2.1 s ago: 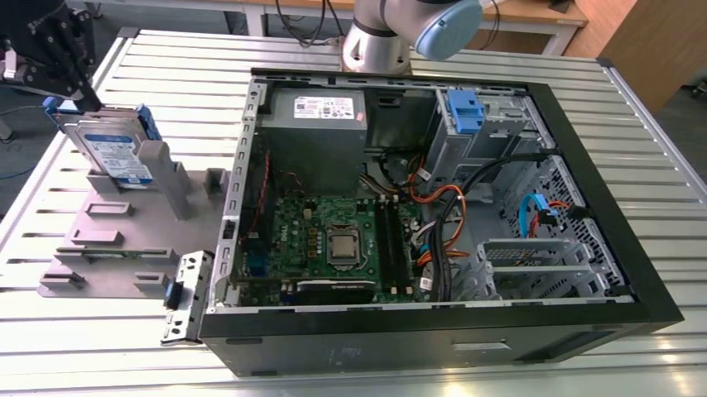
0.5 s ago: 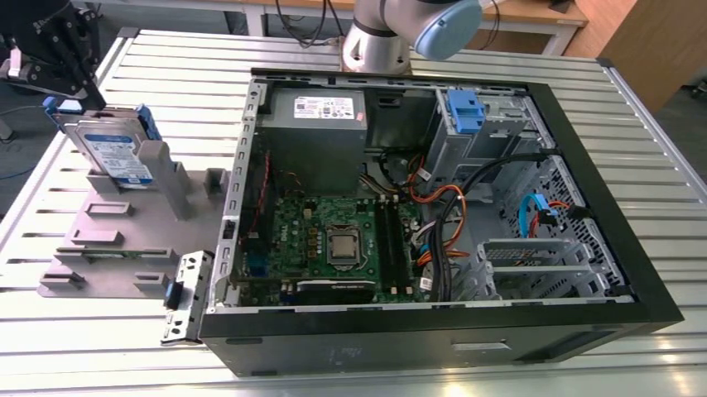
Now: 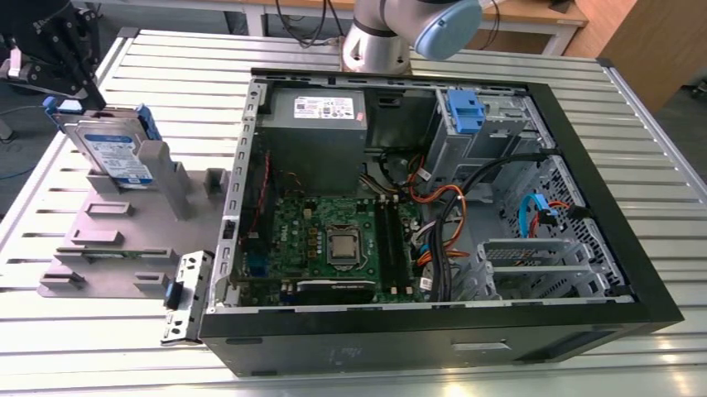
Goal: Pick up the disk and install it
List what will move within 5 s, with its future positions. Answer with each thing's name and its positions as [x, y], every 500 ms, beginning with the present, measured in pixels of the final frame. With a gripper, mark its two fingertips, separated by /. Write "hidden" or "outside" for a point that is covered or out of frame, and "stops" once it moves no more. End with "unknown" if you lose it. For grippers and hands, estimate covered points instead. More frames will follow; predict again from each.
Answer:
black robot gripper: [97, 110]/[101, 106] [97, 110]/[100, 106] [96, 110]/[99, 106] [93, 112]/[100, 104] [91, 114]/[101, 101] [88, 116]/[102, 99] [86, 118]/[103, 96] [84, 120]/[105, 94] stops

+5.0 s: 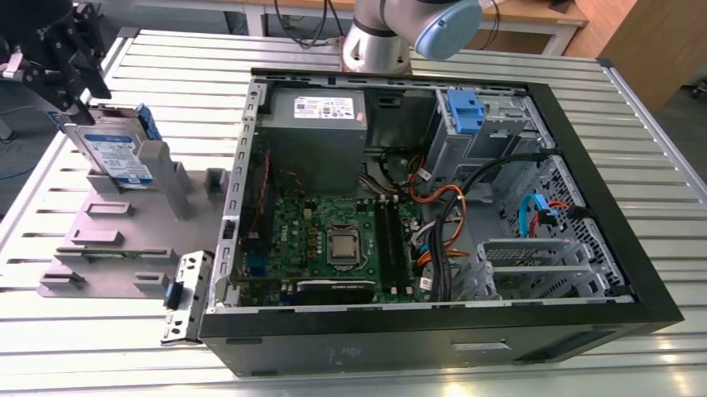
black robot gripper: [87, 125]/[106, 98] [90, 128]/[108, 102] [93, 131]/[110, 105] [95, 134]/[112, 107] [96, 136]/[113, 109] [97, 138]/[113, 110] stops

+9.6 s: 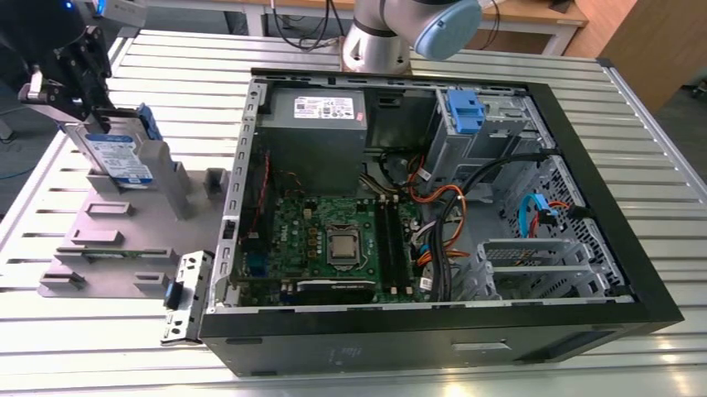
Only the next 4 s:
hard drive in blue caddy: [112, 146] [110, 142] [108, 139] [108, 139] [108, 139] [108, 138] [103, 130] [99, 122] [94, 114]
black robot gripper: [104, 132]/[110, 119] [102, 128]/[109, 115] [101, 126]/[107, 112] [101, 126]/[107, 112] [100, 125]/[107, 112] [99, 125]/[106, 111] [93, 115]/[100, 102] [87, 106]/[94, 92] [81, 96]/[88, 83]

